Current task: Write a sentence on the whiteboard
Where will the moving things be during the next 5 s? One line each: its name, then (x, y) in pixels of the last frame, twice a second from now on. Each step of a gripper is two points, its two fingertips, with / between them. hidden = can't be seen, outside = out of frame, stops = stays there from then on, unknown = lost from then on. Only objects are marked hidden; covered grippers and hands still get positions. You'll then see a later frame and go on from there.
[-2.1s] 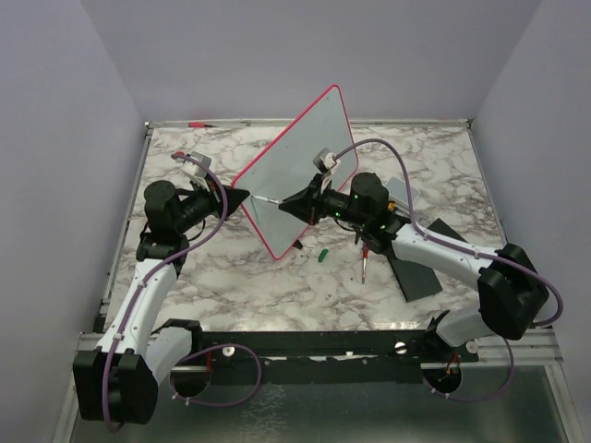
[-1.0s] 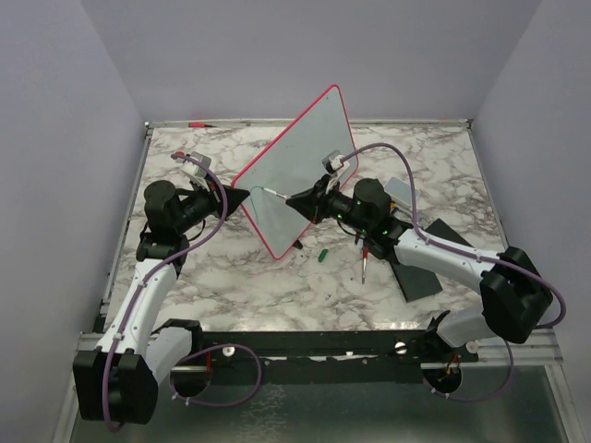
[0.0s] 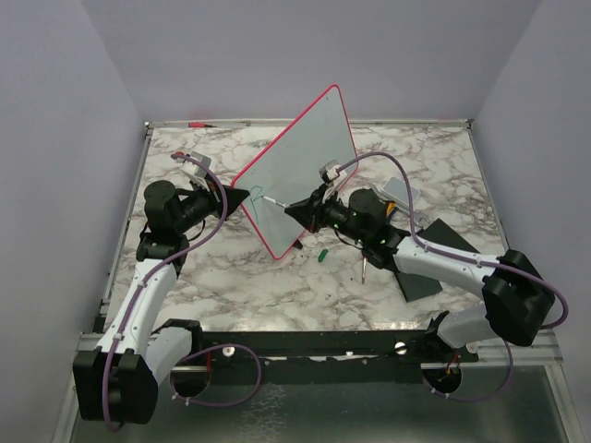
white marker pen: (282, 205) (285, 211) (279, 223) (284, 223) (297, 215) (303, 206) (301, 208) (298, 208) (297, 203) (296, 198) (292, 198)
robot's right gripper: (288, 207)/(289, 206) (292, 213)/(293, 212) (281, 229)/(282, 228) (289, 231)/(290, 230) (302, 221)/(303, 220) (316, 206)/(317, 205) (307, 212)/(307, 211) (301, 209)/(302, 209) (299, 206)/(300, 205) (302, 199)/(303, 198) (301, 198)/(302, 197)

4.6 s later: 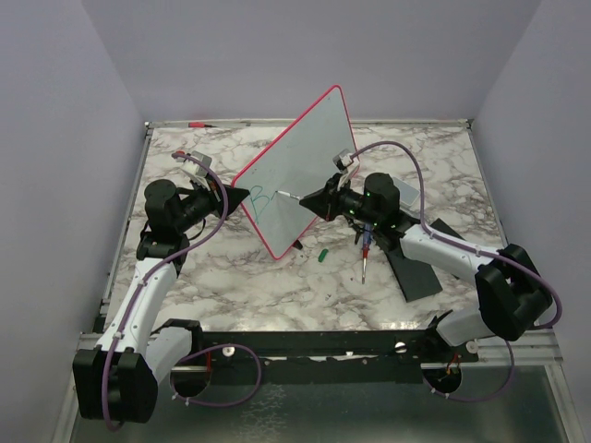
white marker pen: (295, 197) (291, 199) (290, 204) (295, 207) (300, 200) (299, 197) (296, 197) (301, 190) (300, 185) (297, 190) (301, 202)
robot's right gripper: (302, 199)/(303, 198) (300, 199)/(301, 198) (294, 205)/(295, 204) (299, 212)/(300, 211) (308, 200)/(309, 199) (303, 204)/(304, 204) (302, 200)/(303, 200) (307, 194)/(308, 194) (305, 186)/(306, 185) (300, 191)/(301, 190) (305, 210)/(306, 209)

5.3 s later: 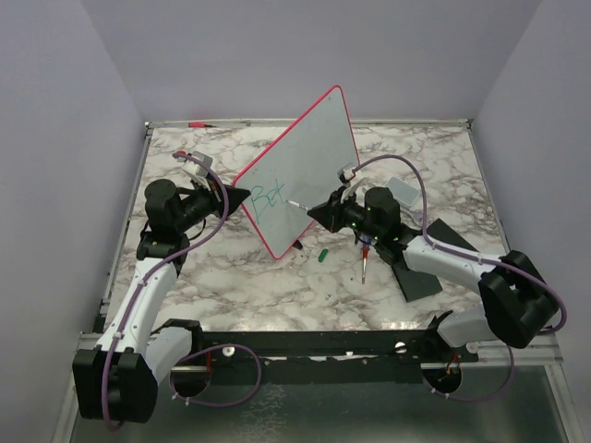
white marker pen: (304, 208) (307, 188) (304, 193) (304, 191) (304, 186) (301, 187) (303, 198) (308, 202) (311, 194) (305, 198) (305, 196)
robot's right gripper: (310, 210)/(311, 209) (312, 192)/(313, 191) (308, 200)/(309, 199) (309, 196)/(310, 195) (309, 190)/(310, 190) (305, 190)/(306, 189) (308, 201)/(309, 200) (312, 207)/(313, 206) (316, 199)/(318, 198) (309, 203)/(310, 202) (307, 203)/(308, 202)

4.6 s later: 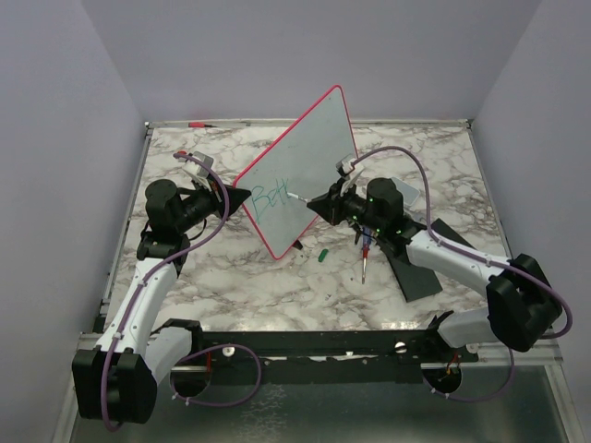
white marker pen: (304, 199) (306, 195) (308, 190) (308, 191) (310, 191) (311, 186) (309, 180) (309, 188) (311, 190) (317, 188) (317, 176)
robot's right gripper: (308, 203)/(309, 202) (307, 202)/(308, 201) (314, 192)/(315, 191) (313, 195)/(314, 194) (314, 195)/(315, 195) (316, 186)/(317, 185) (313, 185)/(314, 184) (313, 195)/(314, 194) (316, 196)/(317, 195) (323, 198)/(324, 197) (322, 178)/(323, 178)

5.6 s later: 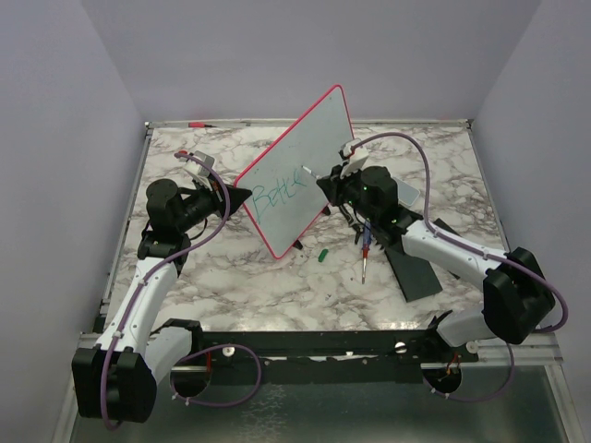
white marker pen: (315, 175) (318, 187) (319, 182) (319, 173) (320, 170) (330, 165) (338, 165) (337, 168) (333, 162) stops
robot's right gripper: (319, 180)/(320, 179) (323, 194)/(324, 193) (320, 180)/(322, 180) (322, 176)/(324, 175) (323, 175)/(324, 174) (332, 169)/(333, 168) (355, 166)/(356, 165) (342, 174)/(343, 173) (337, 163)/(338, 162) (335, 166)/(336, 166) (338, 172)/(339, 171)

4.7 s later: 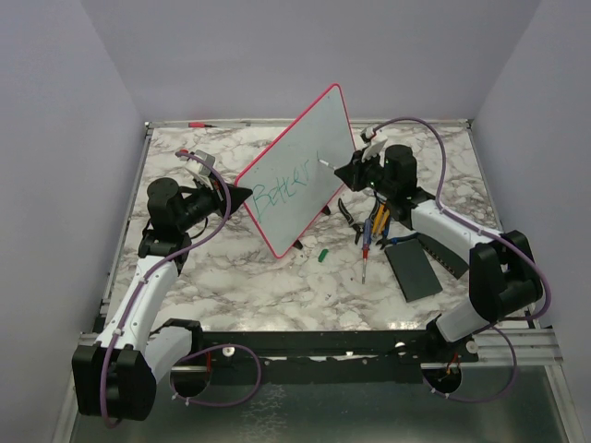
white marker pen: (332, 167) (332, 156) (331, 146) (335, 155) (338, 161) (338, 152) (336, 151) (336, 157) (338, 151) stops
robot's right gripper: (336, 171)/(337, 171) (338, 168)/(339, 167) (335, 150)/(336, 150) (337, 163)/(338, 163) (342, 166)/(343, 165) (342, 154)/(343, 154) (339, 154)/(341, 153) (339, 163)/(341, 163) (342, 158)/(343, 157) (340, 153)/(341, 152) (338, 153)/(339, 152)

